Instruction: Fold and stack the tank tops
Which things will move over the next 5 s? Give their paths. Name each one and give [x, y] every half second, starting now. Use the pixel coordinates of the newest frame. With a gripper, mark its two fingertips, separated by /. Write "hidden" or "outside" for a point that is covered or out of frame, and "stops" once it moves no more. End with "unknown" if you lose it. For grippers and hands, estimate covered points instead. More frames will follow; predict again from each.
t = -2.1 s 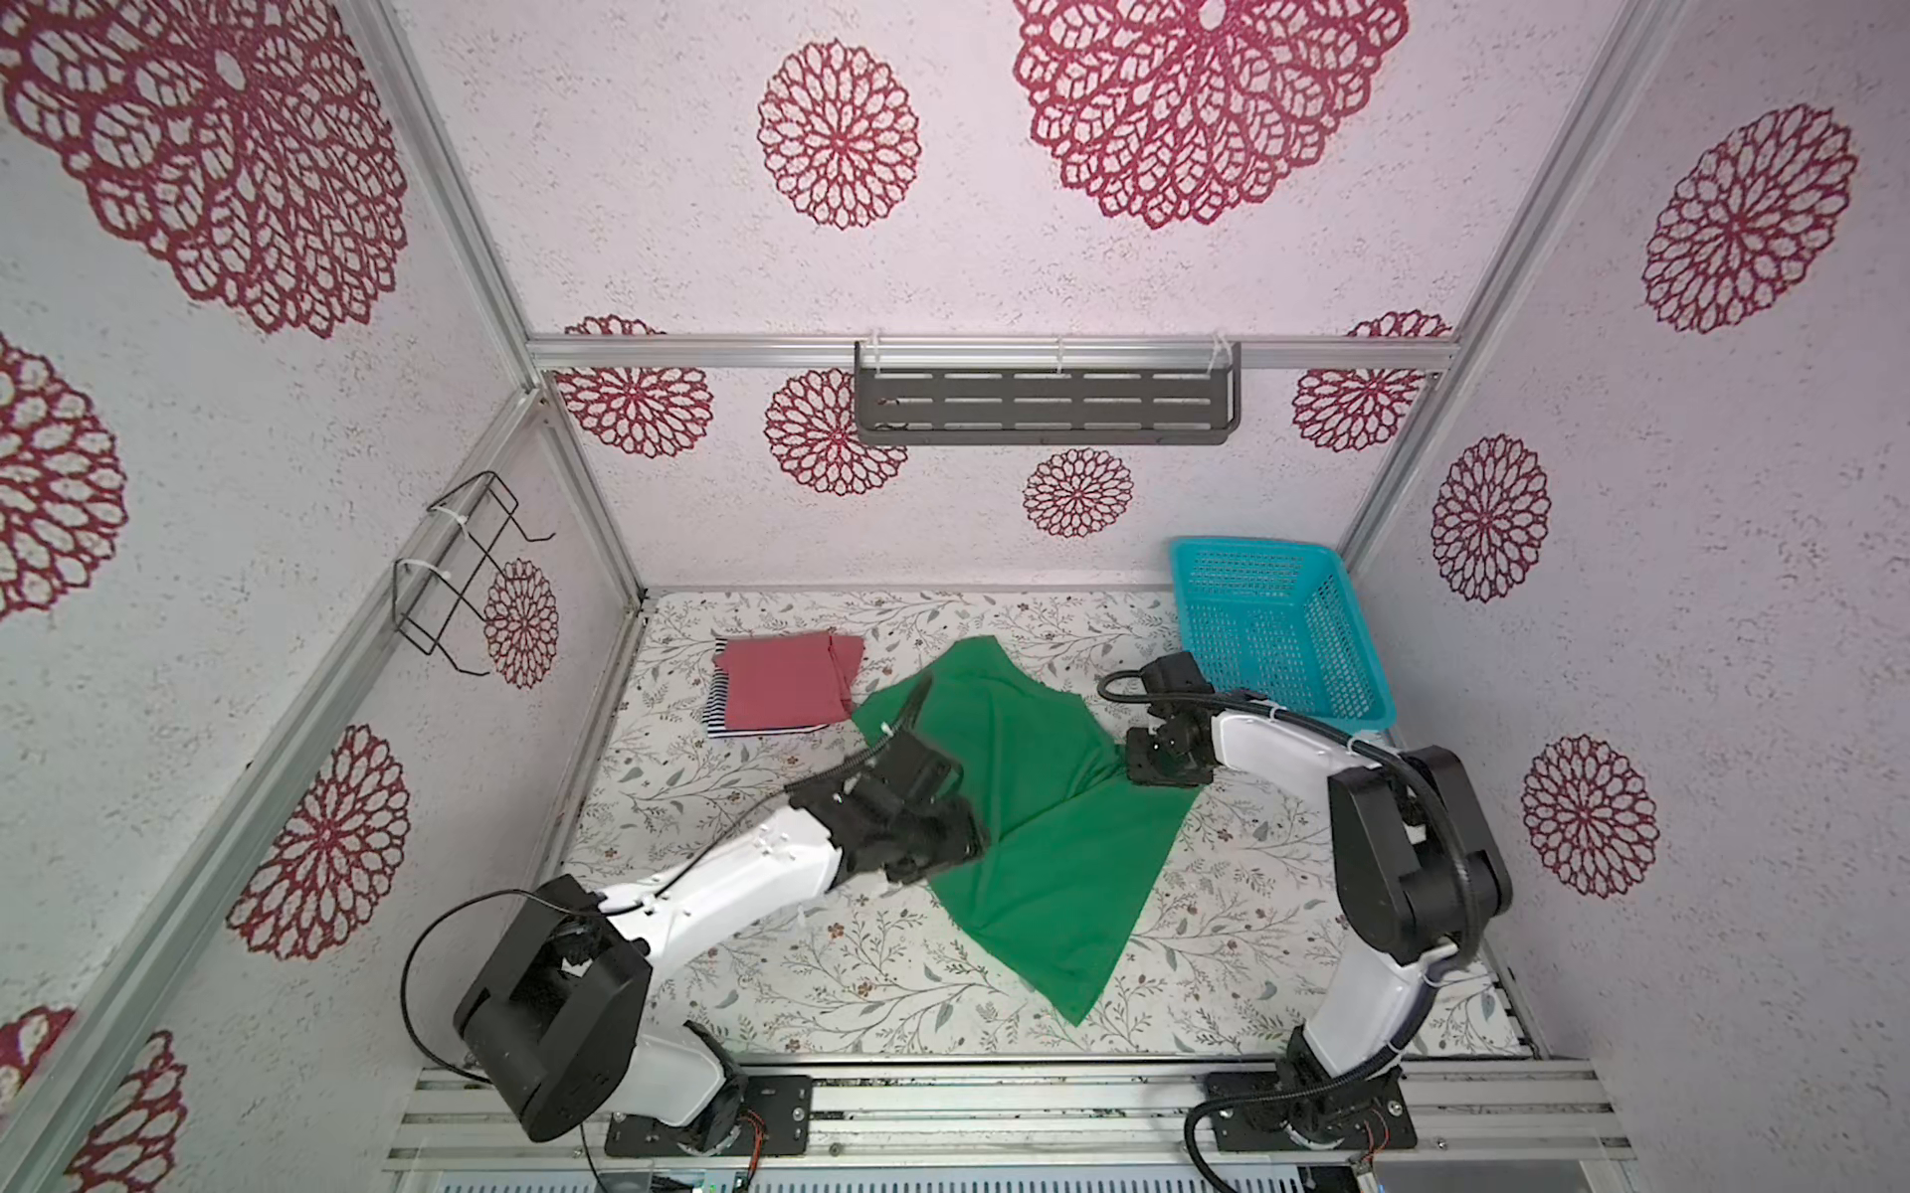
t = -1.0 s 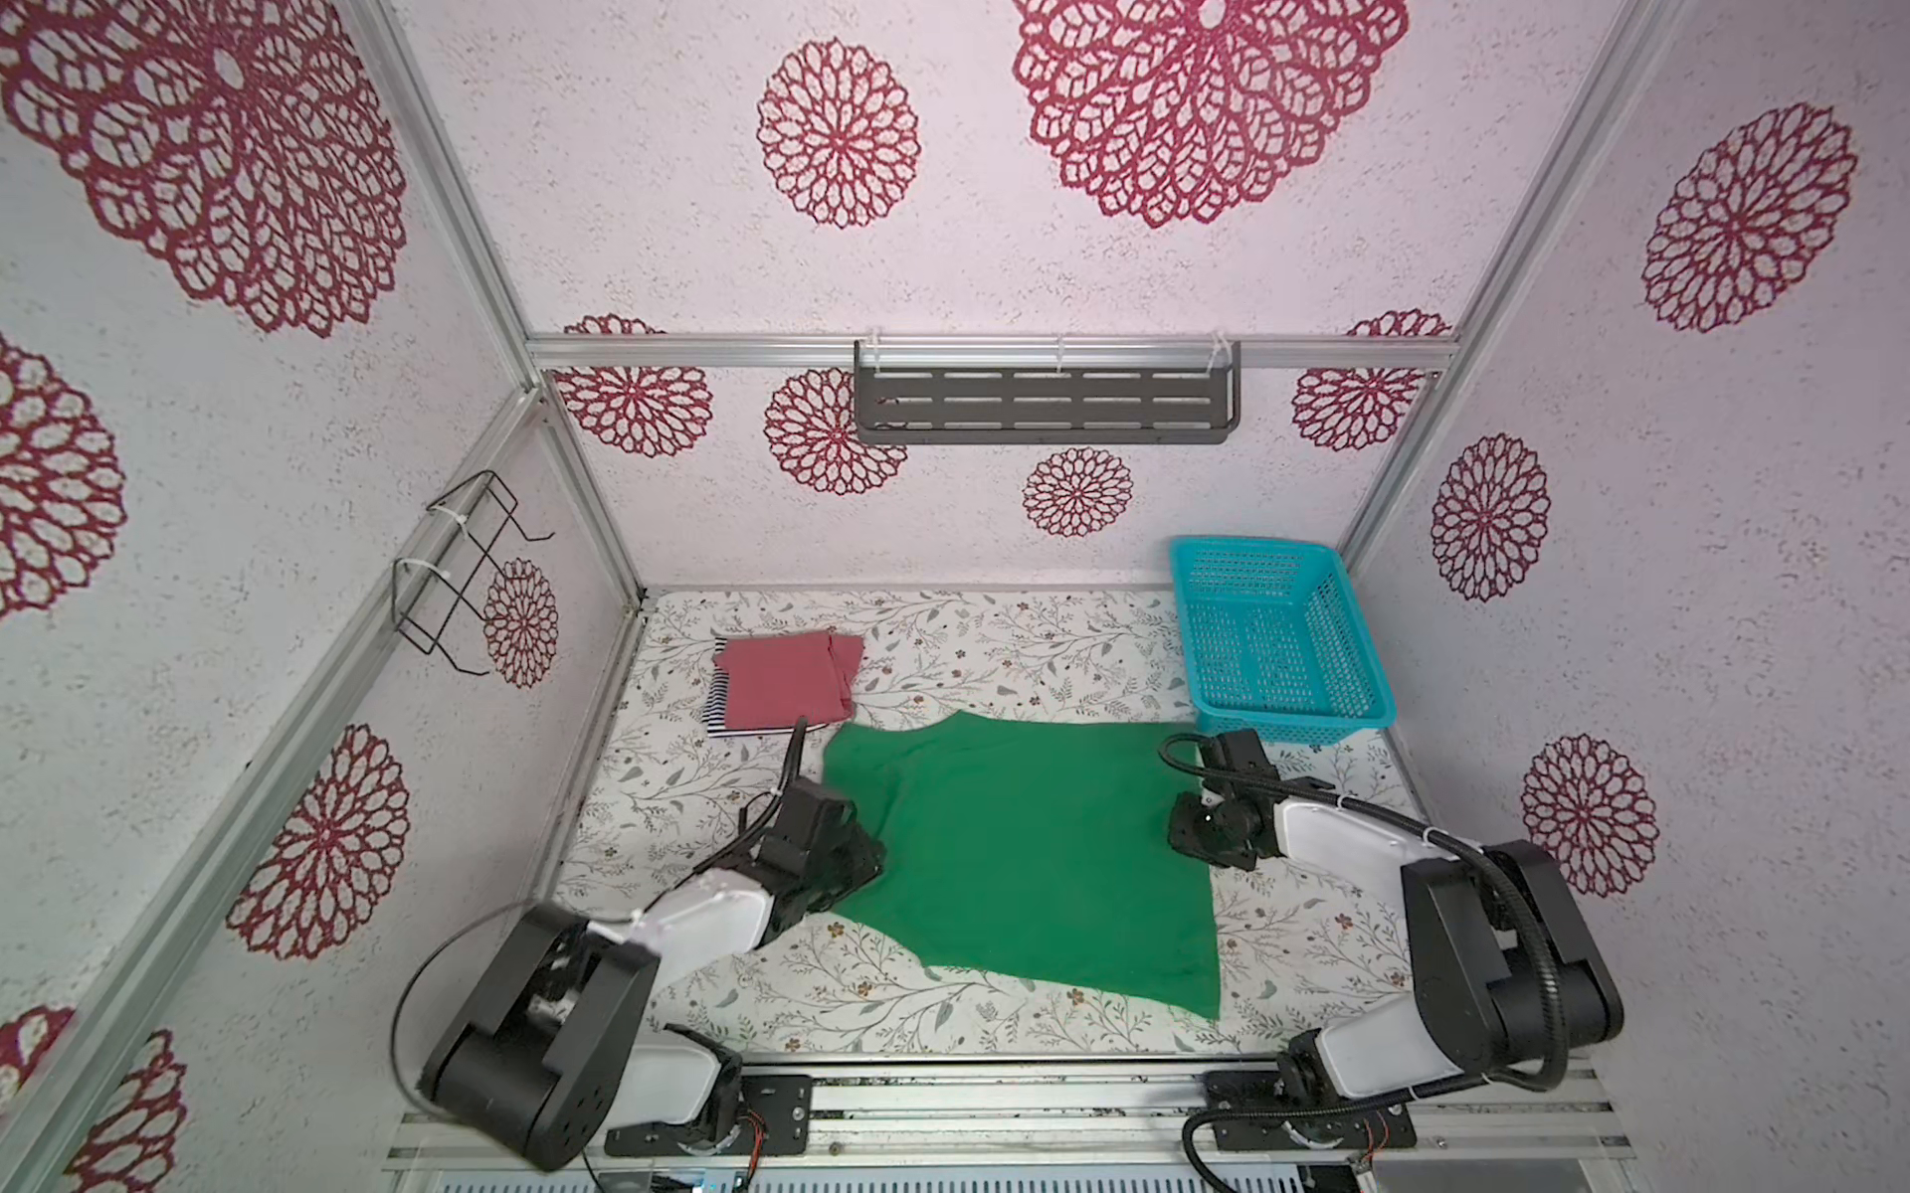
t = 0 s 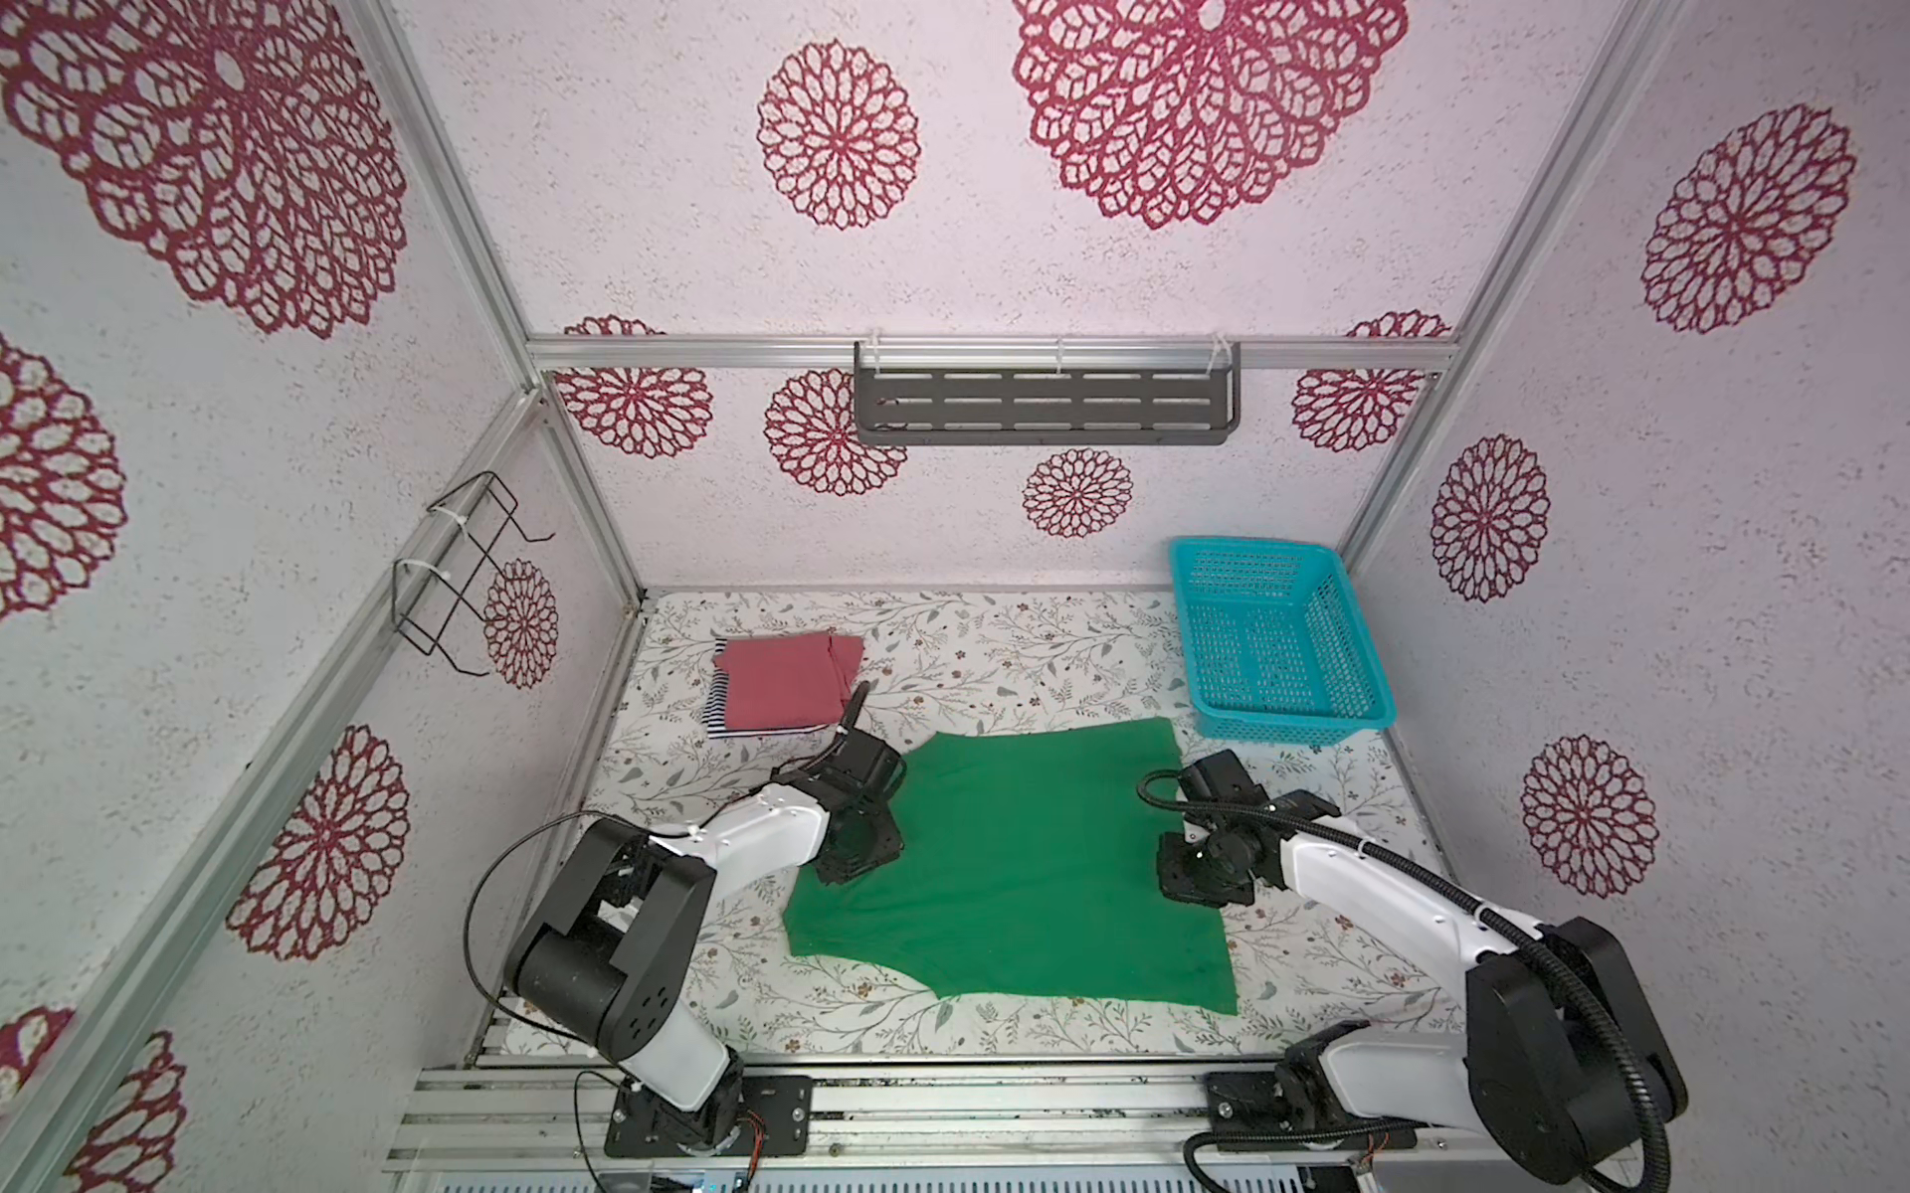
green tank top: [1030, 865] [967, 859] [961, 856] [958, 856] [958, 856] [958, 854] [958, 850] [953, 837] [952, 826] [952, 815] [958, 805]
robot's left gripper: [857, 864]/[882, 852] [790, 845]/[817, 828] [801, 929]/[863, 900] [832, 1036]/[885, 1004] [852, 1010]/[886, 981] [866, 989]/[884, 973] [878, 962]/[880, 961] [859, 936]/[860, 934] [860, 888]/[862, 887] [872, 839]/[874, 838] [842, 810]/[880, 797]
robot's right gripper: [1163, 886]/[1176, 889] [1170, 912]/[1187, 915] [1135, 975]/[1167, 978] [1148, 1009]/[1178, 1011] [1147, 1016]/[1171, 1017] [1147, 1015]/[1160, 1016] [1156, 1010]/[1159, 1010] [1160, 950]/[1163, 949] [1160, 878]/[1163, 877] [1153, 823]/[1155, 822] [1141, 773]/[1168, 770]

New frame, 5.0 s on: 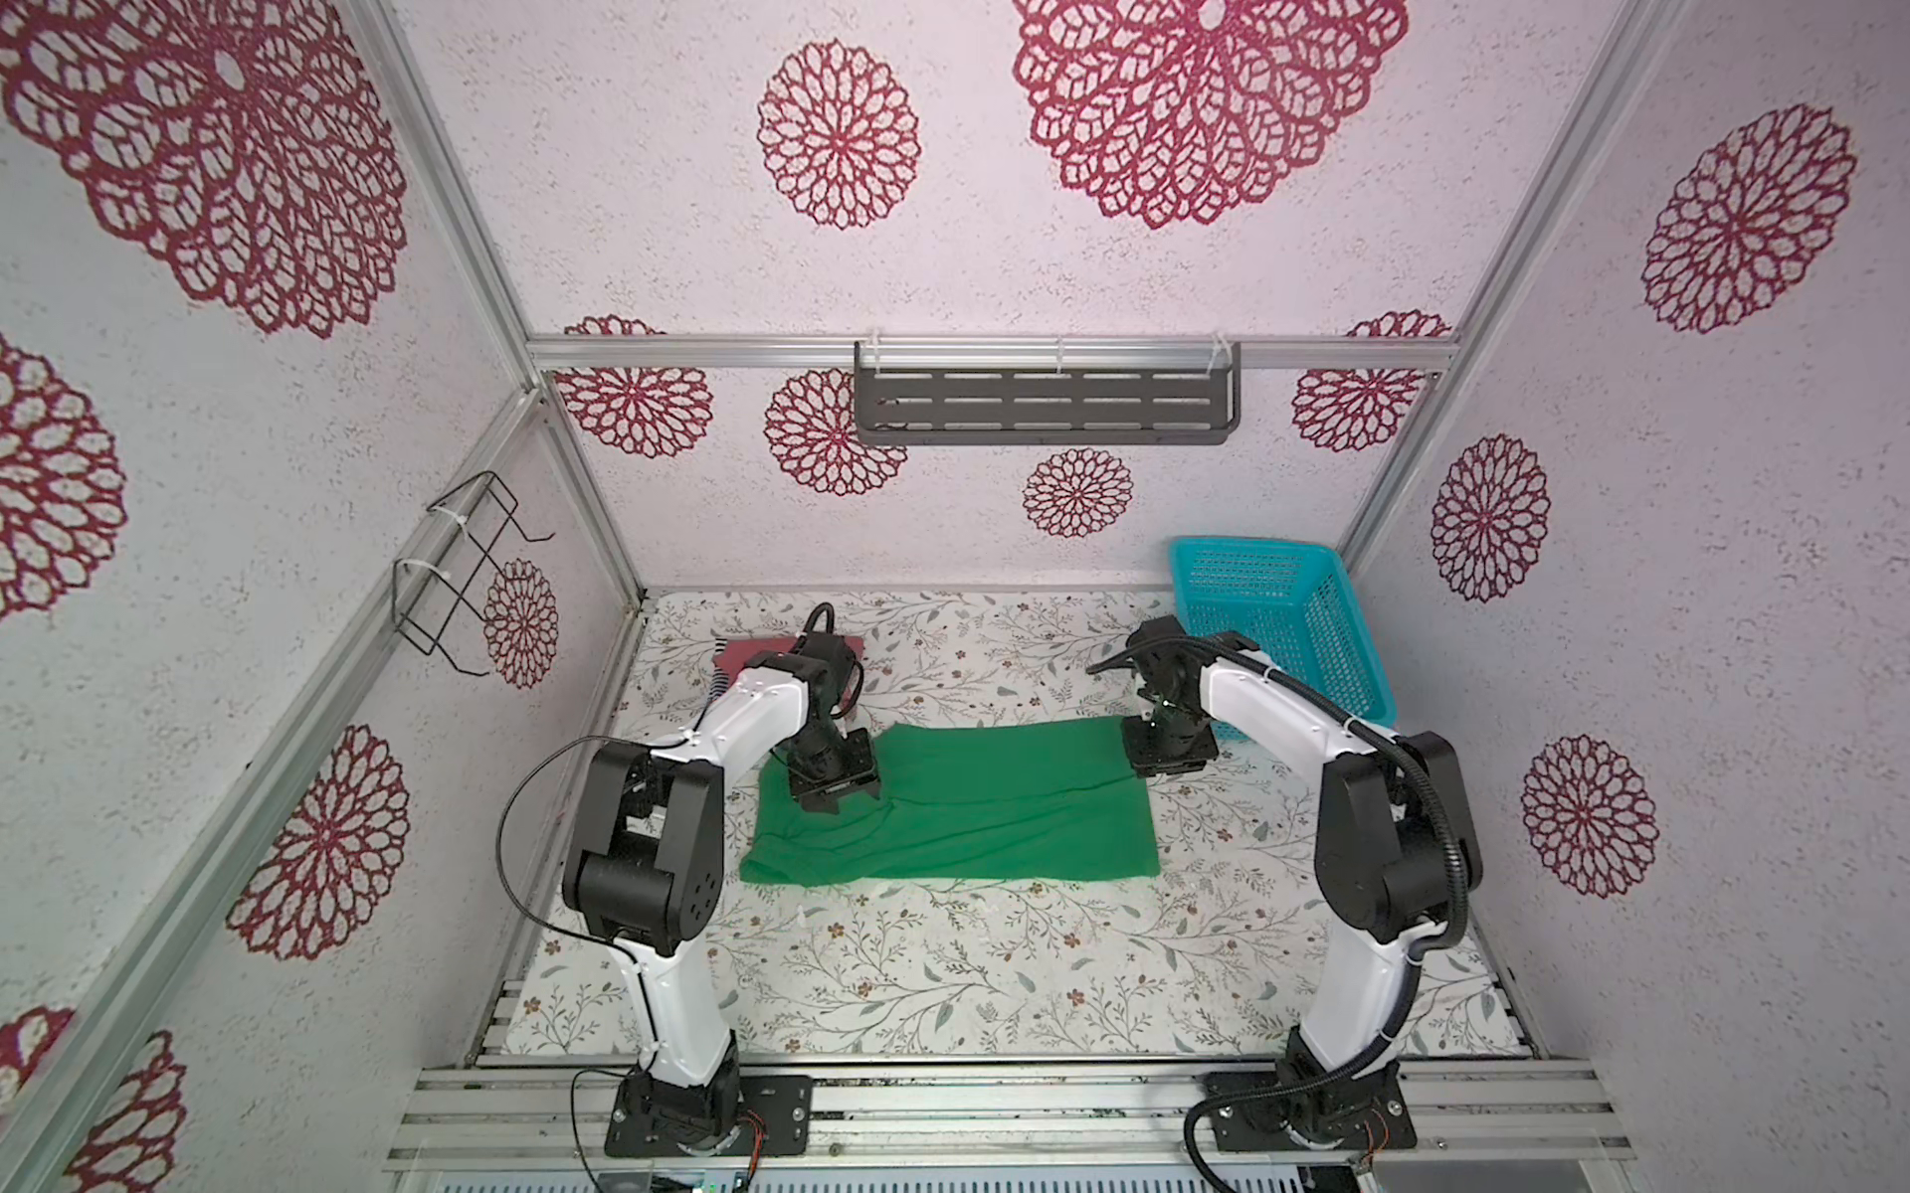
green tank top: [958, 805] [958, 805] [960, 821] [957, 840] [951, 854] [946, 865] [946, 865] [945, 863] [943, 858] [940, 853] [937, 871]
robot's left gripper: [842, 810]/[880, 797] [893, 798]/[920, 789] [905, 846]/[928, 837] [865, 878]/[892, 864] [868, 758]/[899, 758] [866, 771]/[897, 773] [877, 777]/[897, 777] [885, 766]/[887, 766] [881, 739]/[882, 739] [872, 782]/[873, 782] [861, 873]/[865, 872]
robot's right gripper: [1141, 773]/[1168, 770] [1116, 815]/[1129, 816] [1107, 848]/[1119, 850] [1114, 867]/[1136, 867] [1113, 763]/[1132, 760] [1110, 764]/[1131, 760] [1103, 762]/[1116, 759] [1108, 756]/[1110, 756] [1117, 734]/[1119, 733] [1125, 776]/[1127, 775] [1139, 847]/[1144, 845]

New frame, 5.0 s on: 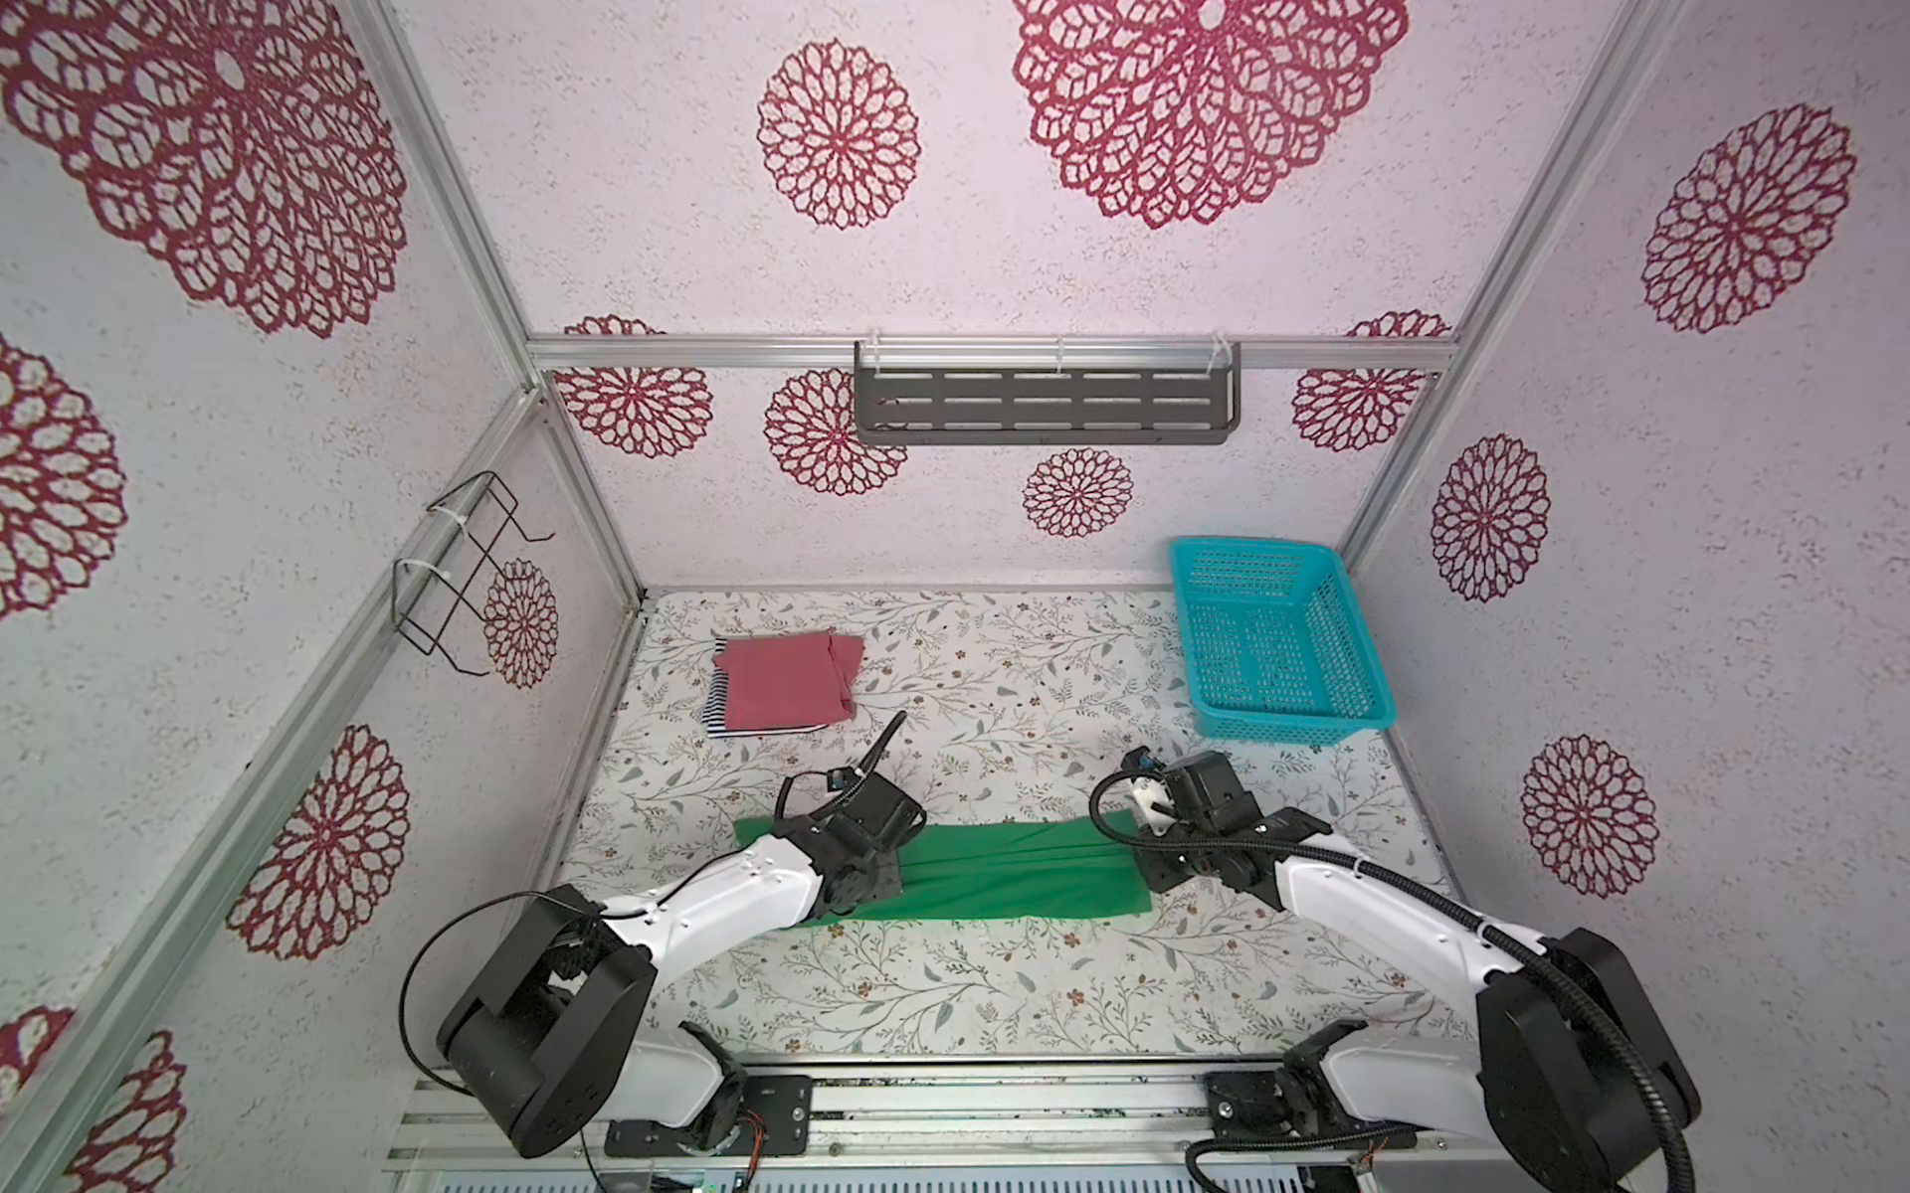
green tank top: [937, 871] [934, 874] [934, 874] [934, 874] [934, 874] [934, 874] [928, 871] [1013, 862] [1039, 845] [1025, 834] [1015, 826]
robot's left gripper: [861, 873]/[865, 872] [841, 837]/[888, 822] [818, 885]/[856, 868] [806, 871]/[852, 850] [856, 903]/[889, 890] [793, 875]/[826, 856] [806, 880]/[833, 865] [916, 764]/[944, 757] [968, 684]/[1006, 688] [963, 690]/[997, 690] [966, 672]/[1005, 667]
robot's right gripper: [1139, 847]/[1144, 845] [1118, 816]/[1146, 808] [1106, 881]/[1119, 881] [1128, 865]/[1143, 866] [1101, 908]/[1112, 908] [1120, 859]/[1132, 859] [1094, 872]/[1096, 872] [1086, 935]/[1097, 935] [1080, 880]/[1088, 878] [1062, 924]/[1068, 923] [1009, 890]/[1031, 887]

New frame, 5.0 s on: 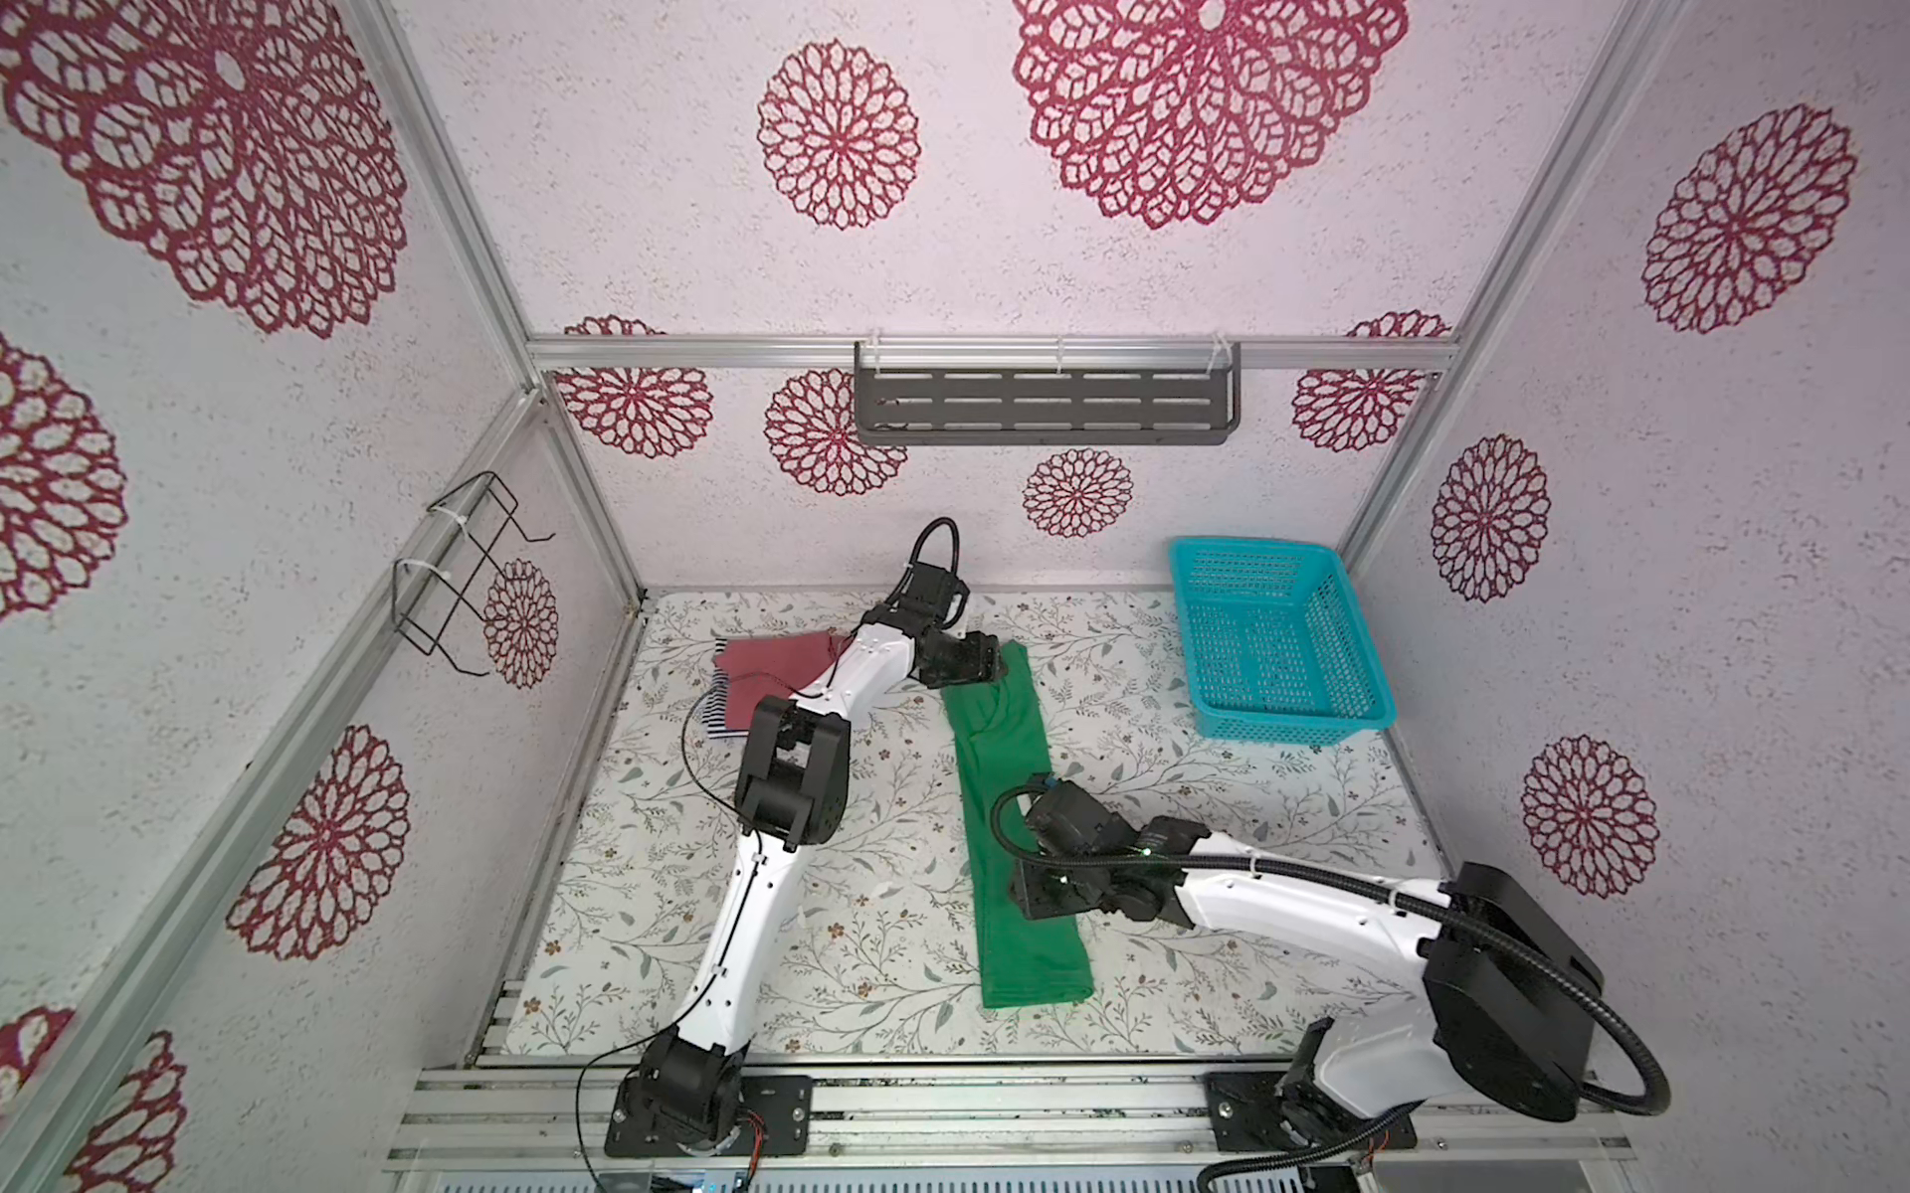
green tank top: [1015, 826] [1015, 826] [1015, 826] [1015, 826] [1015, 826] [1011, 811] [1002, 774] [1000, 758] stops
robot's left gripper: [966, 672]/[1005, 667] [908, 661]/[969, 657] [930, 955]/[982, 931] [972, 1003]/[1006, 978] [997, 1003]/[1002, 999] [993, 925]/[996, 922] [970, 852]/[973, 850] [964, 807]/[967, 805] [963, 773]/[973, 766] [914, 690]/[938, 676] [974, 814]/[999, 802]
robot's right gripper: [1009, 890]/[1031, 887] [1076, 913]/[1111, 918] [1079, 975]/[1109, 983] [1081, 988]/[1107, 997] [1074, 975]/[1090, 981] [1071, 933]/[1073, 934] [1060, 836]/[1062, 836] [1042, 779]/[1044, 779] [1042, 755]/[1044, 755] [1049, 689]/[1075, 690] [1024, 812]/[1035, 811]

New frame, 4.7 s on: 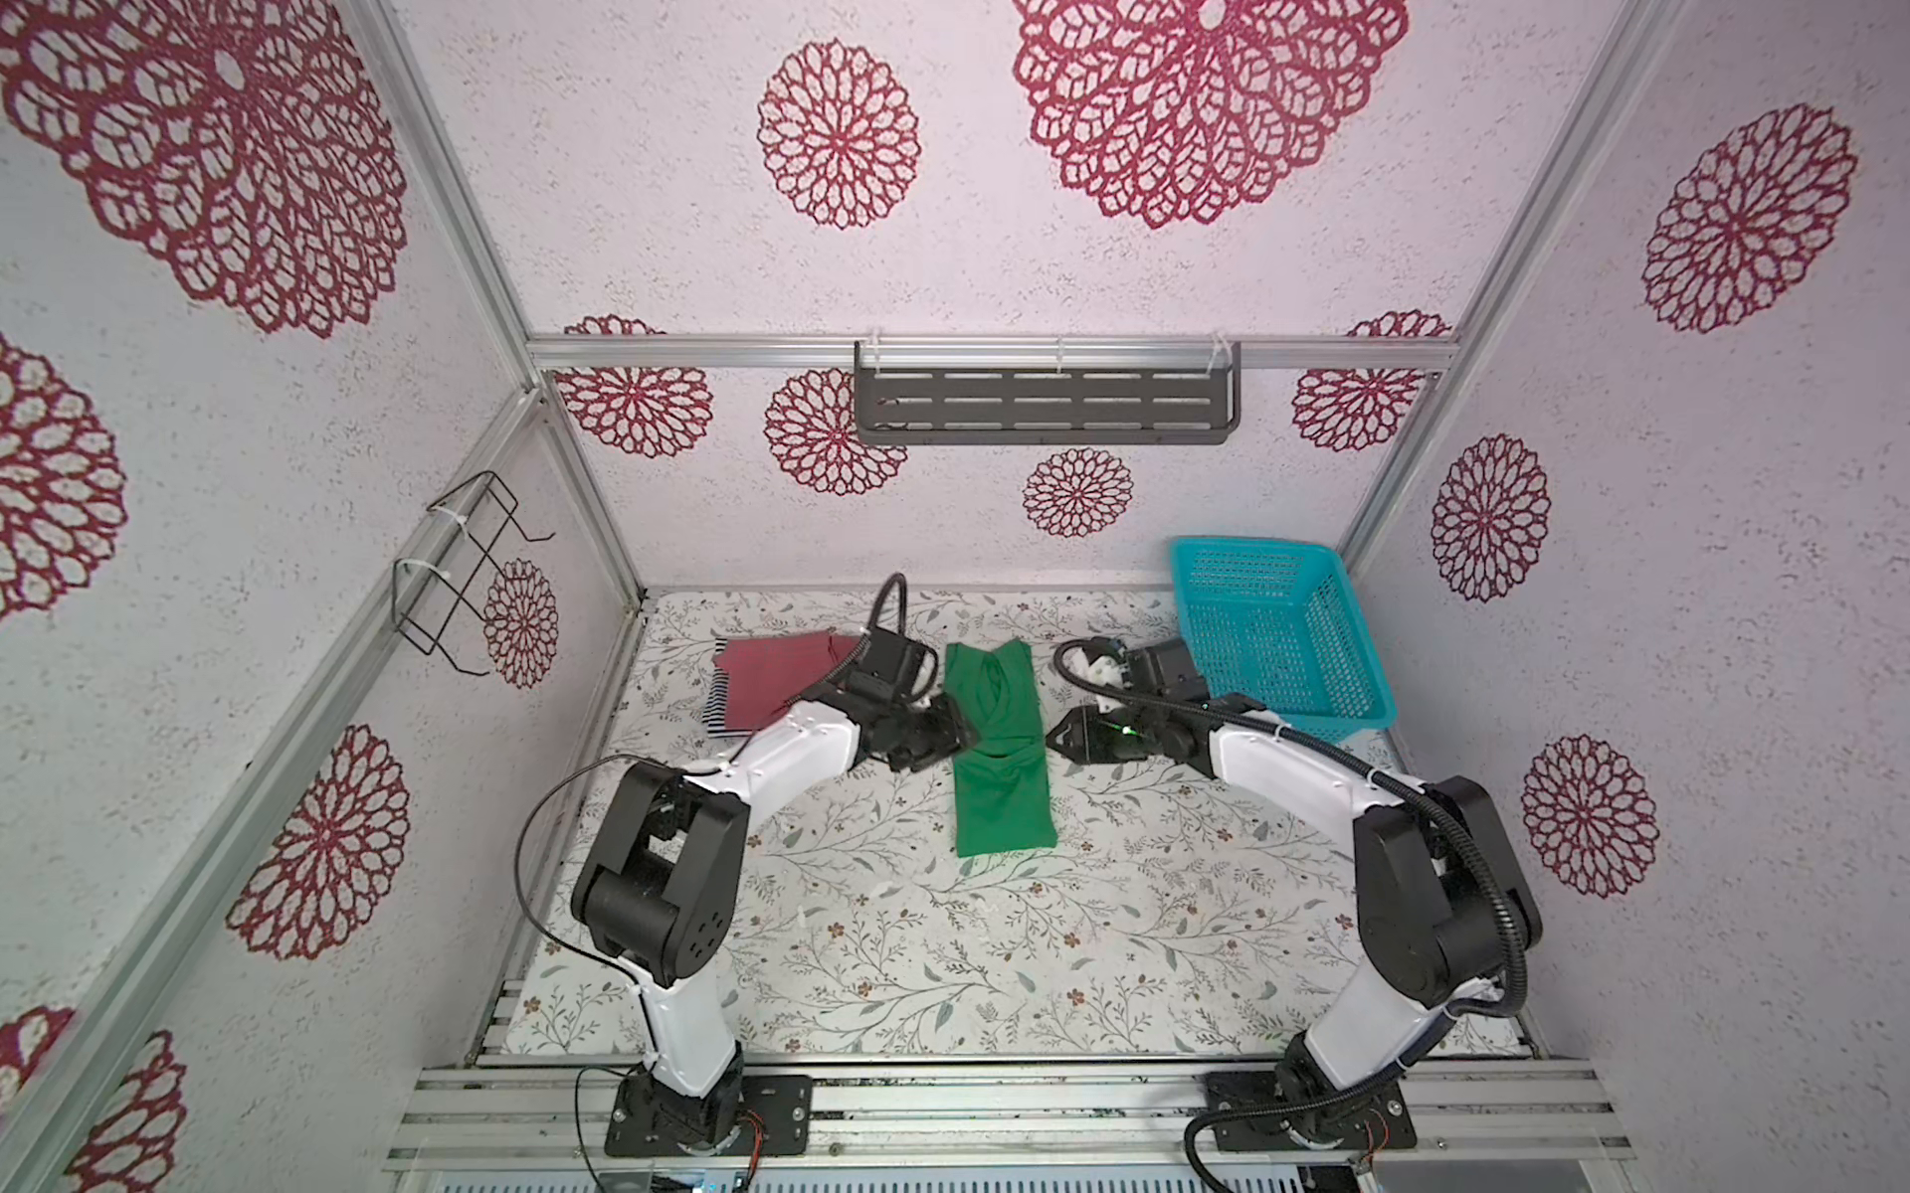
green tank top: [1000, 749] [997, 758] [994, 829] stops
robot's left gripper: [954, 747]/[978, 735] [971, 840]/[996, 828] [924, 840]/[952, 824] [939, 832]/[965, 819] [963, 822]/[964, 822] [940, 802]/[953, 797] [953, 794]/[980, 781] [943, 835]/[972, 820] [957, 897]/[986, 882] [916, 944]/[959, 915] [944, 984]/[972, 954]
robot's right gripper: [1046, 740]/[1063, 740] [1025, 840]/[1037, 840] [1053, 838]/[1079, 839] [1027, 826]/[1051, 828] [1034, 818]/[1036, 818] [1025, 791]/[1039, 792] [1026, 790]/[1041, 790] [1032, 844]/[1044, 846] [1032, 912]/[1043, 914] [1058, 911]/[1083, 919] [1058, 950]/[1082, 963]

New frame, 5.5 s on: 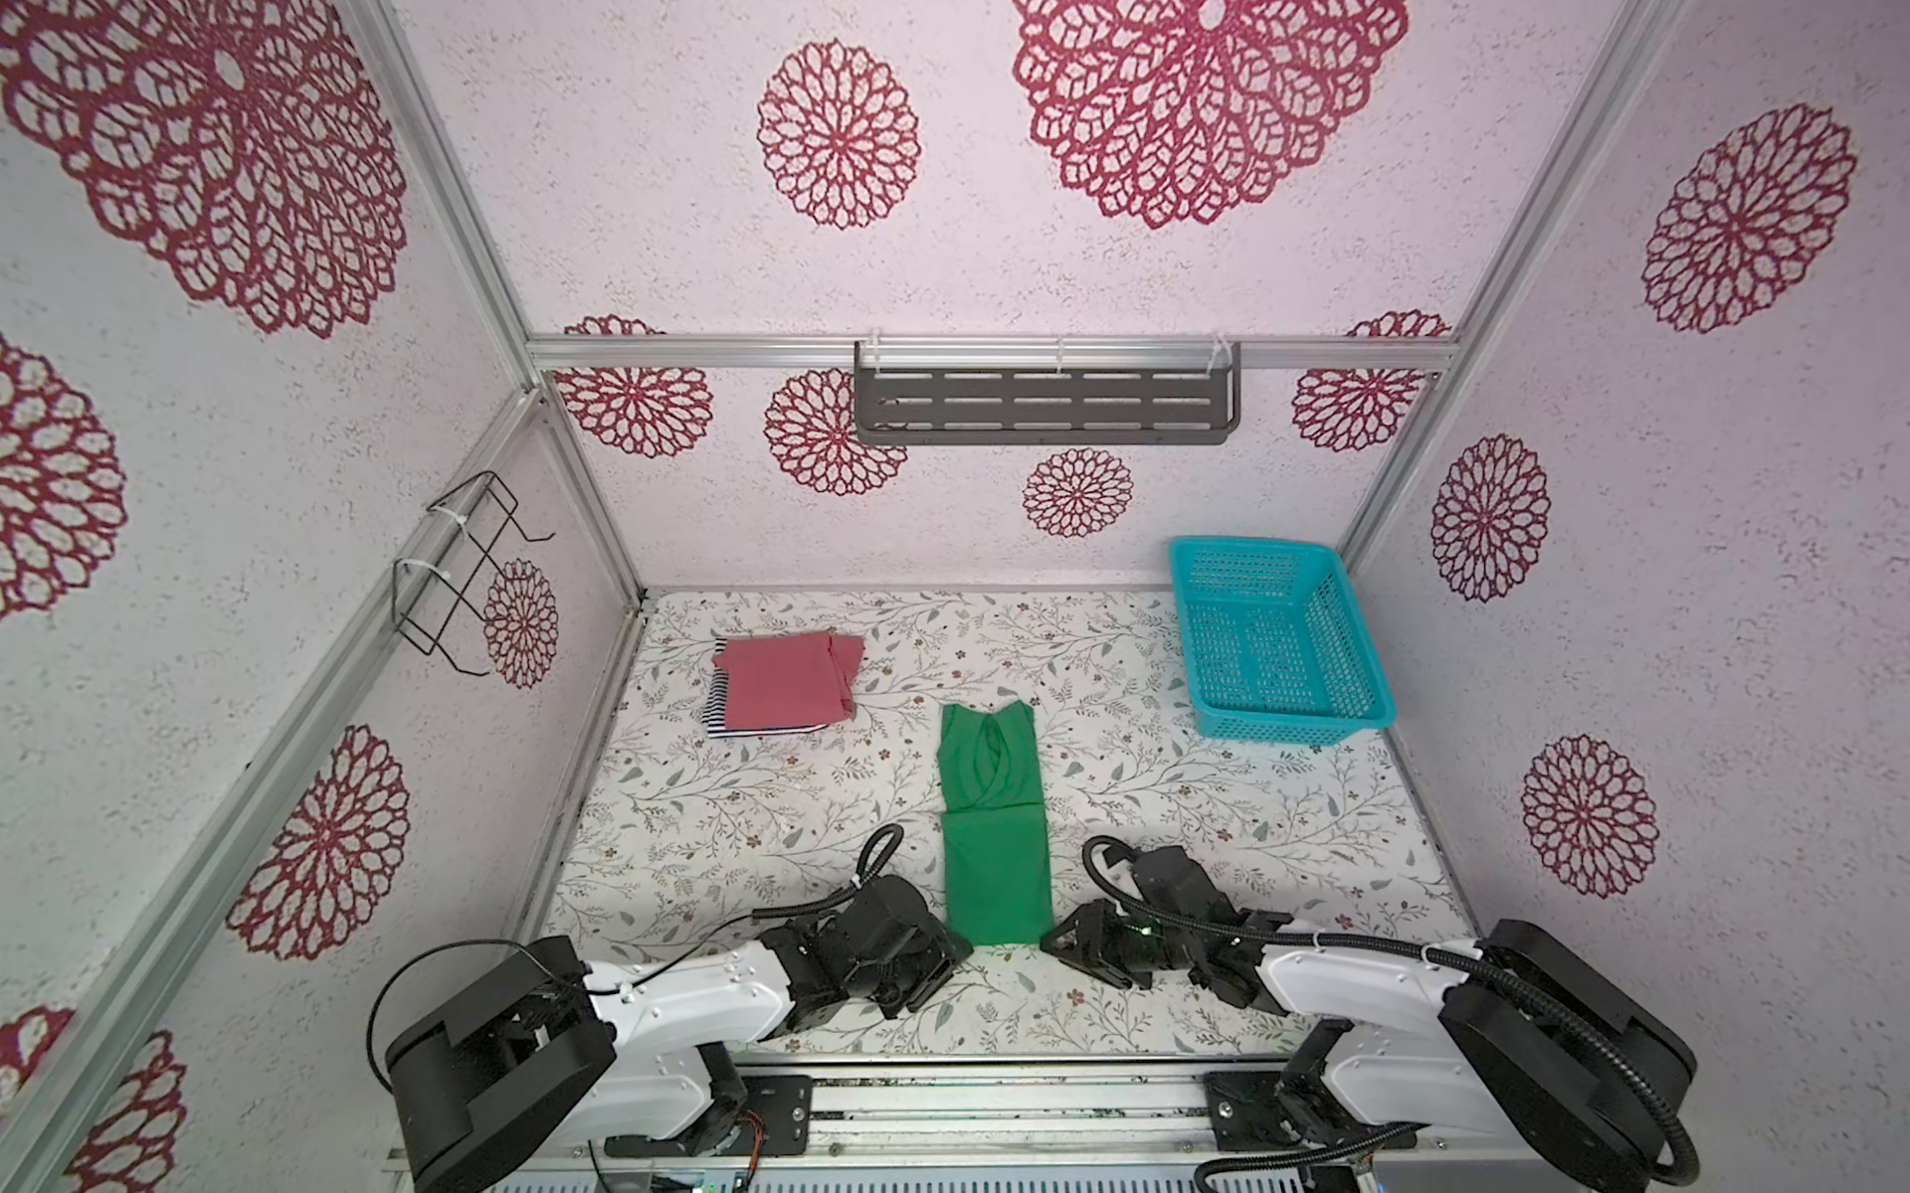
green tank top: [994, 826] [994, 826] [994, 822] [994, 817] [987, 805] [980, 792] [976, 778] [976, 764] stops
robot's left gripper: [950, 974]/[970, 951] [956, 957]/[967, 946] [957, 946]/[959, 945] [953, 902]/[955, 901] [934, 835]/[935, 834] [928, 761]/[929, 761] [944, 726]/[945, 726] [946, 707]/[951, 703] [912, 709]/[945, 688] [909, 768]/[949, 743] [929, 759]/[950, 747]
robot's right gripper: [1041, 947]/[1060, 959] [1037, 945]/[1049, 952] [1043, 947]/[1044, 948] [1045, 924]/[1046, 924] [1027, 861]/[1029, 861] [1022, 796]/[1024, 796] [1035, 763]/[1037, 763] [1024, 724]/[1032, 726] [1012, 713]/[1025, 715] [990, 743]/[1005, 744] [1022, 717]/[1031, 719]

